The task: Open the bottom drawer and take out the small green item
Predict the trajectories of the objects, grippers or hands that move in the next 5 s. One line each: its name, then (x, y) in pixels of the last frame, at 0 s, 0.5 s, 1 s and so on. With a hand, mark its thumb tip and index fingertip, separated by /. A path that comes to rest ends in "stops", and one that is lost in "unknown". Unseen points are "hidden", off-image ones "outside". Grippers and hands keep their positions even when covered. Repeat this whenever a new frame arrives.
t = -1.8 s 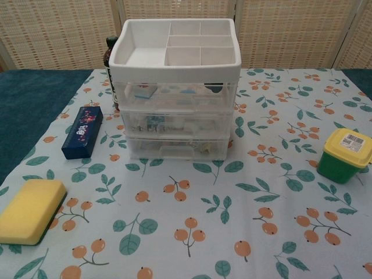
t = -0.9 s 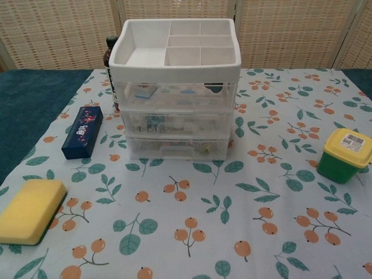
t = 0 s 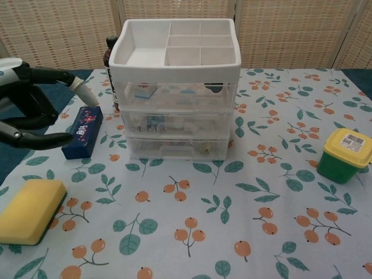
black and silver robot hand: (72, 138)/(96, 105) (147, 145)/(160, 110) (194, 156)/(198, 125) (199, 158)/(196, 140) (197, 142)/(191, 137) (191, 132)/(186, 135) (189, 129)/(184, 133) (187, 126)/(182, 131) (184, 121)/(181, 128) stops

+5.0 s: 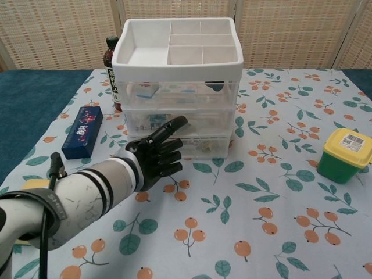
clear plastic drawer: (180, 120) (181, 121) (181, 125) (181, 129) (181, 133) stops
small green circuit board: (158, 120) (159, 121) (159, 124) (159, 127) stops
black and silver robot hand: (185, 119)/(182, 127) (187, 121)/(183, 128) (186, 126)/(183, 133) (186, 132)/(182, 139) (182, 140)/(179, 145) (174, 154)/(177, 151) (162, 141)/(170, 129) (151, 137)/(158, 116) (151, 146)/(157, 121) (155, 149)/(161, 123) (159, 154)/(164, 126)

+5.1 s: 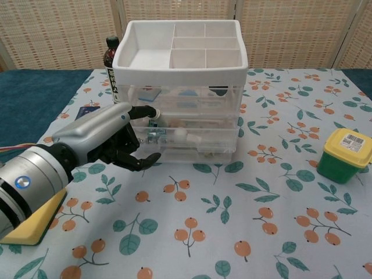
clear plastic drawer: (180, 133) (180, 134) (180, 138) (179, 145) (180, 149) (182, 151) stops
small green circuit board: (157, 128) (156, 129) (155, 136) (153, 145) (153, 151) (155, 155) stops
black and silver robot hand: (160, 155)/(165, 126) (165, 158)/(170, 130) (166, 164)/(171, 139) (164, 174)/(169, 150) (165, 182)/(171, 156) (166, 190)/(174, 160) (159, 188)/(177, 149) (152, 134)/(174, 101) (156, 134)/(183, 110) (157, 149)/(191, 126) (144, 150)/(185, 127)

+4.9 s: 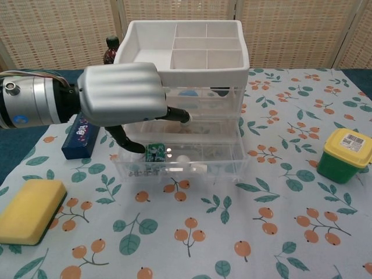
small green circuit board: (156, 155) (156, 155) (156, 155) (157, 155) (164, 156) (164, 155) (164, 155) (164, 155) (164, 156) (166, 155) (163, 143)
black and silver robot hand: (144, 151)/(185, 127) (144, 149)/(187, 128) (144, 151)/(186, 132) (146, 154)/(187, 137) (155, 158)/(194, 143) (149, 157)/(186, 142) (149, 160)/(181, 146) (151, 161)/(178, 149) (153, 162)/(176, 151) (156, 163)/(176, 148) (156, 154)/(174, 135)

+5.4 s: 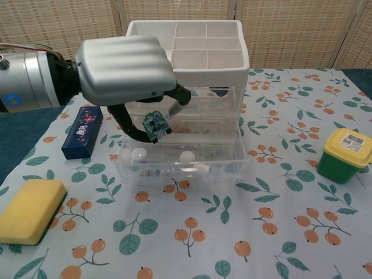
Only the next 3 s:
small green circuit board: (157, 126) (90, 115) (70, 134) (84, 151) (94, 162) (95, 166) (95, 166)
black and silver robot hand: (151, 139)/(167, 117) (85, 128)/(98, 104) (66, 145)/(76, 125) (74, 150)/(91, 125) (41, 131)/(57, 95) outside outside

